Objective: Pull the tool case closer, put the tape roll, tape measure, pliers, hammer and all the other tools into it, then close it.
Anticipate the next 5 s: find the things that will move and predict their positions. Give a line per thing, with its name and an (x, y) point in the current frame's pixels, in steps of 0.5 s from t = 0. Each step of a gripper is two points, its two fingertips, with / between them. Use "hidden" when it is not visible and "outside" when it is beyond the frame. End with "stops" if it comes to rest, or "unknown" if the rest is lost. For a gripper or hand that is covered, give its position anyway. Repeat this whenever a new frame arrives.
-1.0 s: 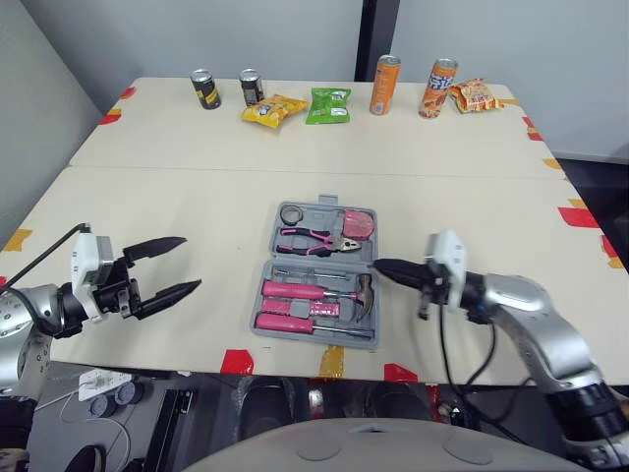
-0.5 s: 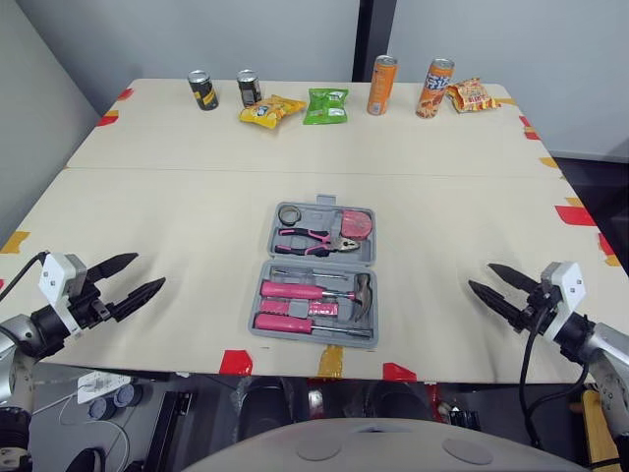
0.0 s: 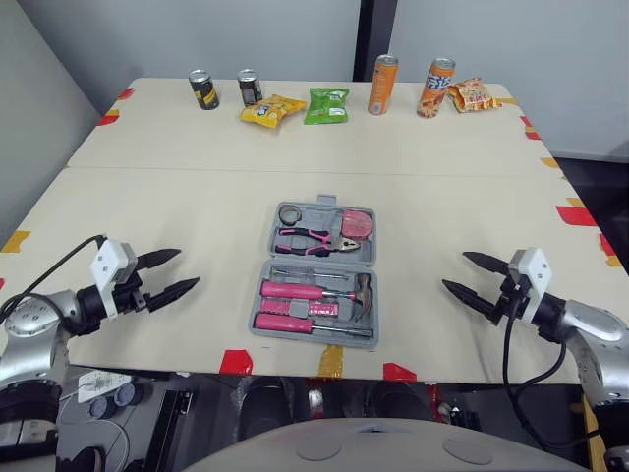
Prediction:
grey plastic tool case: (318, 276) (318, 276) (321, 276) (323, 275) (333, 280) (344, 300) (340, 303) (337, 301) (329, 303) stops
left gripper: (181, 251)/(200, 278) (249, 246)/(244, 251) (262, 251)/(256, 257) (275, 257)/(268, 264) (286, 262)/(277, 268) (297, 277)/(287, 283) (293, 281)/(283, 287) (289, 282)/(280, 288) (281, 284)/(272, 291) (280, 285)/(272, 291) (267, 277)/(261, 282)
right gripper: (462, 253)/(442, 280) (382, 257)/(387, 261) (377, 262)/(384, 267) (371, 266)/(381, 273) (379, 268)/(390, 275) (393, 289)/(404, 296) (390, 293)/(400, 299) (386, 288)/(397, 295) (378, 290)/(389, 297) (377, 289)/(388, 296) (395, 280)/(401, 284)

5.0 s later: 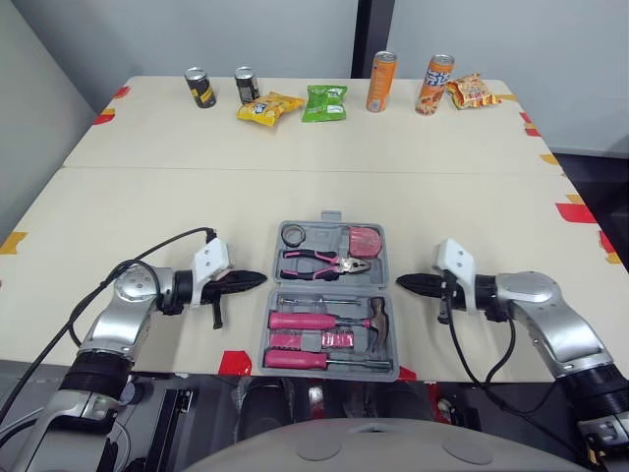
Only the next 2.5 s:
grey plastic tool case: (329, 303) (329, 303) (330, 301) (331, 299) (335, 312) (338, 333)
left gripper: (267, 277)/(261, 282) (296, 315)/(286, 321) (300, 323)/(289, 329) (303, 331)/(293, 337) (263, 319)/(259, 330) (200, 294)/(205, 312)
right gripper: (395, 280)/(401, 284) (417, 235)/(403, 251) (399, 236)/(395, 248) (382, 237)/(386, 245) (385, 259)/(397, 274) (406, 290)/(420, 320)

